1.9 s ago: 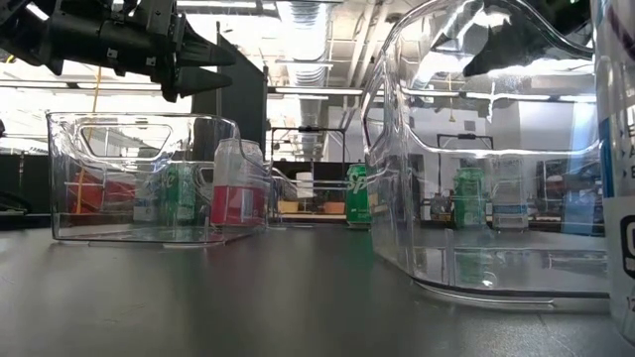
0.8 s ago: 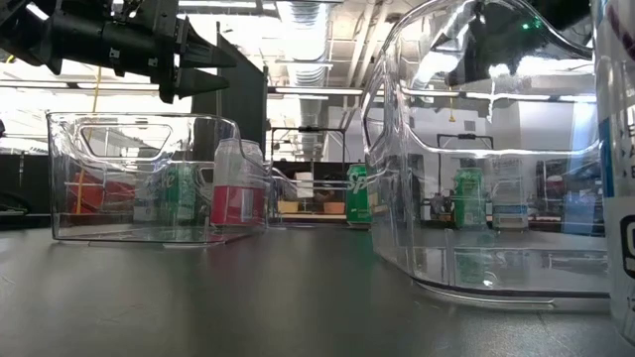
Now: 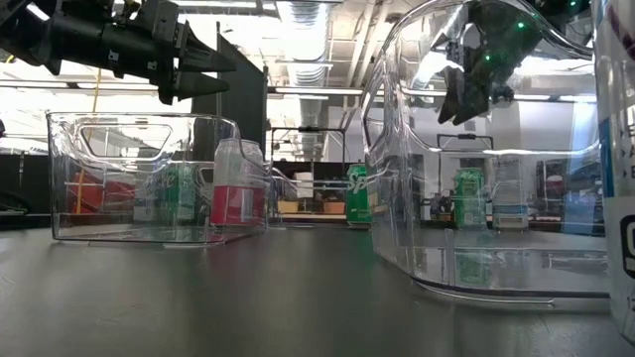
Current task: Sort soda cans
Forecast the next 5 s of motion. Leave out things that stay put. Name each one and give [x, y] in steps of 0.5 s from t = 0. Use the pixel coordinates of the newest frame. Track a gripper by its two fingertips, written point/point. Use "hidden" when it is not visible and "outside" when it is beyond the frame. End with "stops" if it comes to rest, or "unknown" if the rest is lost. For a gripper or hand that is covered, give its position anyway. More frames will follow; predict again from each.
right gripper: [439, 122]/[454, 125] [434, 117]/[447, 121] [433, 116]/[447, 120] [451, 119]/[468, 122] [464, 125]/[480, 127] [470, 128]/[494, 129] [469, 135]/[497, 136] [453, 151]/[479, 151] [451, 165]/[479, 166] [448, 166]/[476, 167] [452, 174]/[481, 172]

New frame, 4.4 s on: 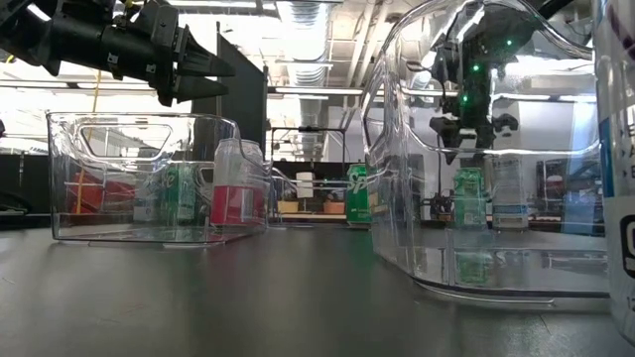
right gripper: [447, 165]/[475, 166] [451, 173]/[480, 171] [455, 180]/[484, 177] [455, 180]/[484, 177] [455, 179]/[485, 177] [454, 179]/[485, 177] [454, 179]/[486, 177] [454, 179]/[486, 177] [453, 179]/[486, 176] [452, 177]/[487, 175] [445, 173]/[482, 171]

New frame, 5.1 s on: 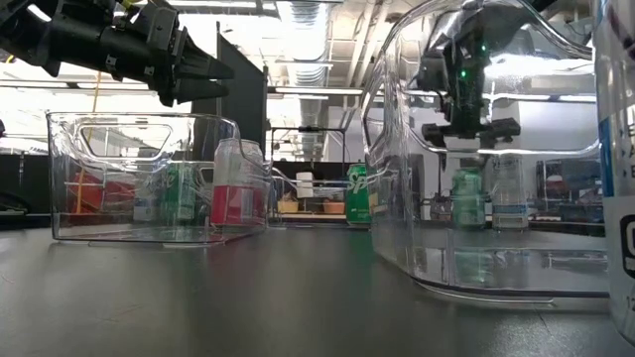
green Sprite can: [468, 198] [467, 198] [467, 198] [467, 198] [467, 198] [467, 198] [467, 198] [467, 198] [466, 198] [464, 194] [455, 163]
right gripper: [443, 172]/[481, 170] [437, 148]/[473, 148] [441, 166]/[478, 165] [443, 171]/[481, 169] [446, 179]/[484, 178] [449, 180]/[486, 178] [448, 186]/[486, 185] [448, 195]/[484, 194] [450, 198]/[481, 196] [448, 191]/[480, 188] [438, 159]/[472, 158]

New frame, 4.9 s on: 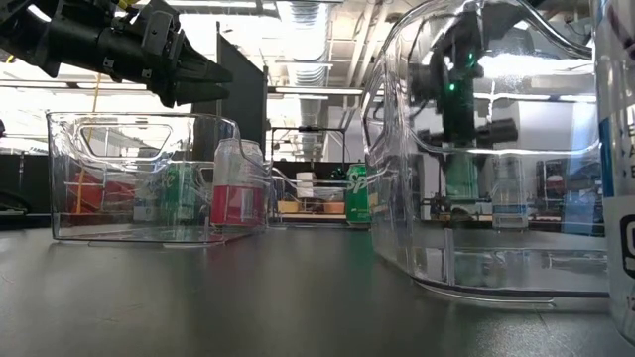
green Sprite can: [461, 173] [429, 123] [351, 88] [342, 96] [336, 111] [330, 126] [326, 138] [333, 142] stops
left gripper: [233, 79]/[228, 95] [233, 79]/[228, 95] [233, 80]/[229, 96] [235, 62]/[231, 82] [245, 61]/[240, 78] [254, 60]/[250, 73] [274, 59]/[267, 66] [304, 98]/[297, 97] [319, 120]/[311, 118] [318, 133]/[315, 128] [319, 137]/[317, 132]
right gripper: [444, 170]/[479, 168] [414, 116]/[443, 121] [334, 81]/[368, 83] [327, 93]/[359, 91] [323, 109]/[348, 106] [319, 124]/[337, 120] [316, 138]/[329, 133] [324, 141]/[336, 136] stops

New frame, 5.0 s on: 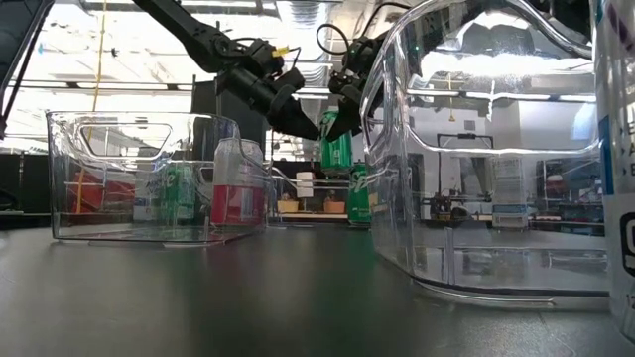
left gripper: [319, 137]/[317, 132] [319, 137]/[317, 133] [318, 143]/[319, 137] [317, 143]/[320, 137] [317, 142]/[320, 136] [318, 126]/[318, 121] [321, 116]/[321, 111] [324, 120]/[327, 115] [322, 125]/[325, 120] [315, 132]/[320, 126] [309, 138]/[315, 131]

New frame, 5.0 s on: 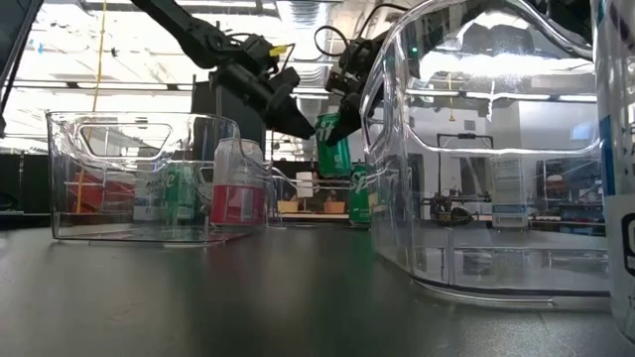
green Sprite can: [332, 145] [328, 137] [323, 130] [317, 127] [311, 135] [304, 151] [300, 165] [309, 173] [315, 179] [313, 188] [308, 194]
left gripper: [309, 138]/[315, 131] [307, 145]/[313, 138] [305, 149]/[310, 141] [297, 140]/[302, 132] [287, 120]/[291, 110] [276, 93]/[278, 79] [268, 70]/[268, 55] stops
right gripper: [325, 145]/[336, 139] [321, 136]/[333, 131] [315, 128]/[330, 125] [304, 123]/[330, 124] [295, 130]/[327, 133] [288, 145]/[321, 149] [284, 159]/[318, 163] [292, 168]/[326, 171] [298, 175]/[332, 177] [296, 177]/[331, 177] [285, 173]/[322, 170]

